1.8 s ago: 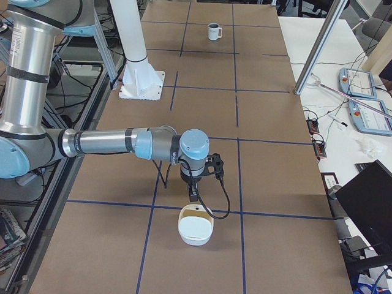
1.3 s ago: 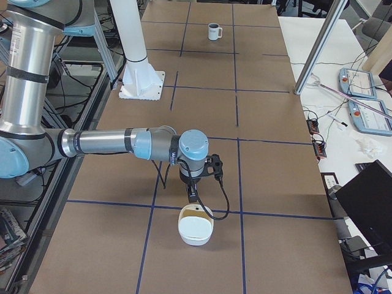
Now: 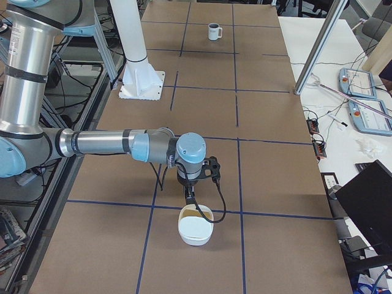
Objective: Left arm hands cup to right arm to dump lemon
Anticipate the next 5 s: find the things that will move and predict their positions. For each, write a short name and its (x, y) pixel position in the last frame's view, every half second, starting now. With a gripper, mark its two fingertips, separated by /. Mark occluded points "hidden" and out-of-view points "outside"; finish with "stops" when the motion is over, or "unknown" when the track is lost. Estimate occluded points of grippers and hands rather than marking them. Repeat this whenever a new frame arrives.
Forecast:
white mug: (214, 32) (214, 32) (214, 32) (214, 32) (214, 32) (219, 35) (225, 39) (226, 46) (227, 54) (227, 56) (227, 58)
robot's left gripper: outside outside/(211, 2) (214, 13)/(214, 18) (214, 22)/(214, 27) (212, 26)/(212, 30) (214, 28)/(214, 28) (223, 33)/(223, 33) (223, 46)/(223, 46) (224, 50)/(224, 50) stops
robot's right gripper: (185, 178)/(189, 199) (187, 177)/(191, 198) (187, 177)/(191, 198) (187, 176)/(191, 197) (187, 175)/(191, 196) (188, 173)/(192, 194) (200, 143)/(208, 162) (224, 113)/(233, 128) (225, 80)/(232, 92) (210, 64)/(216, 74) (209, 62)/(214, 71)

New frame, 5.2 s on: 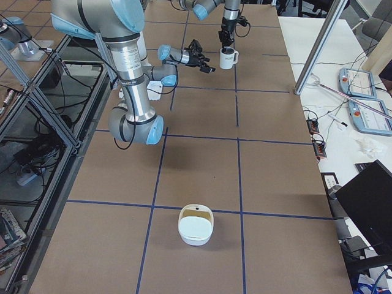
white mug: (227, 58) (223, 60) (220, 62) (217, 62) (215, 62) (214, 62) (213, 65) (211, 70) (210, 78) (211, 102) (210, 126)
robot's left gripper: (223, 53)/(223, 53) (218, 56)/(218, 57) (215, 57)/(215, 57) (212, 57)/(212, 57) (210, 57)/(210, 57) (209, 57)/(210, 57) (208, 55)/(210, 57) (205, 44)/(212, 50) (207, 43)/(214, 49) (209, 41)/(216, 47) (211, 40)/(218, 45)
robot's right gripper: (210, 61)/(215, 70) (210, 60)/(215, 69) (211, 61)/(216, 69) (211, 61)/(216, 70) (211, 61)/(216, 70) (212, 62)/(216, 69) (212, 62)/(216, 69) (210, 66)/(214, 73) (208, 76)/(213, 86) (211, 93)/(214, 107) (214, 128)/(216, 144)

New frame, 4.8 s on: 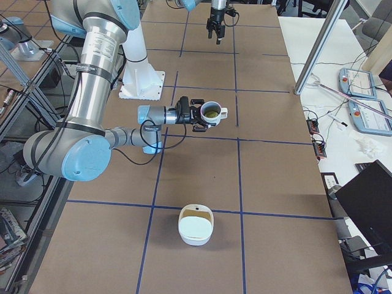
white mug: (212, 114) (209, 140) (206, 167) (202, 182) (201, 185) (203, 188) (204, 190) (206, 184) (207, 177) (215, 163) (229, 142)
yellow-green lemon: (211, 115) (208, 141) (205, 168) (203, 182) hidden hidden hidden hidden hidden hidden hidden
robot's right gripper: (214, 108)/(216, 124) (211, 148)/(213, 165) (210, 166)/(209, 184) (204, 172)/(201, 185) (207, 177)/(202, 184) (210, 182)/(205, 181) (211, 191)/(204, 183) (208, 192)/(202, 183) (210, 176)/(205, 176) (219, 154)/(215, 165) (230, 129)/(228, 145)

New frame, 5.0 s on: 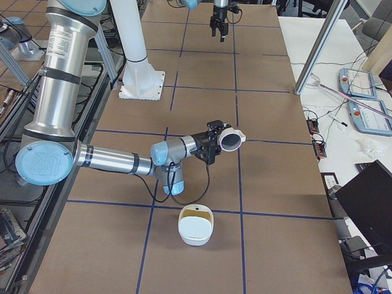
white mug: (230, 139) (247, 107) (242, 90) (233, 76) (227, 66) (225, 65) (224, 64) stops
robot's left gripper: (214, 38)/(222, 43) (216, 37)/(224, 42) (218, 37)/(226, 42) (222, 39)/(229, 44) (225, 43)/(233, 49) (224, 46)/(232, 52) (219, 51)/(225, 57) (218, 53)/(223, 59) (219, 55)/(221, 59) (220, 57)/(220, 57) (219, 55)/(219, 56)
robot's right gripper: (231, 127)/(229, 143) (245, 98)/(246, 115) (242, 81)/(245, 95) (231, 71)/(234, 82) (225, 64)/(228, 73) (223, 64)/(226, 72) (223, 64)/(226, 72) (223, 63)/(226, 71) (223, 62)/(226, 70) (223, 62)/(226, 70) (221, 68)/(223, 77)

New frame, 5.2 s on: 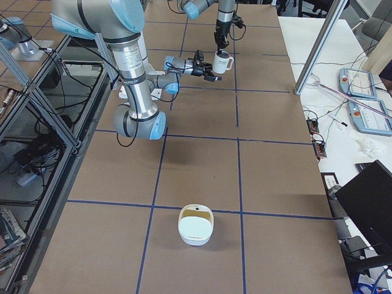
white mug: (222, 62) (220, 51) (217, 39) (216, 32) (216, 28) (216, 25) (220, 27) (218, 29) stops
robot's left gripper: (219, 54)/(219, 55) (221, 48)/(221, 48) (217, 35)/(217, 35) (217, 20)/(217, 20) (216, 20)/(216, 21) (215, 20)/(215, 20) (218, 22)/(218, 22) (216, 23)/(217, 23) (215, 21)/(217, 24) (217, 12)/(217, 17) (217, 1)/(215, 6)
robot's right gripper: (219, 70)/(222, 79) (214, 73)/(216, 81) (217, 65)/(221, 74) (228, 77)/(233, 88) (238, 97)/(243, 110) (238, 104)/(243, 119) (238, 105)/(243, 119) (238, 105)/(243, 119) (239, 106)/(243, 121) (236, 124)/(240, 142) (209, 165)/(213, 184)

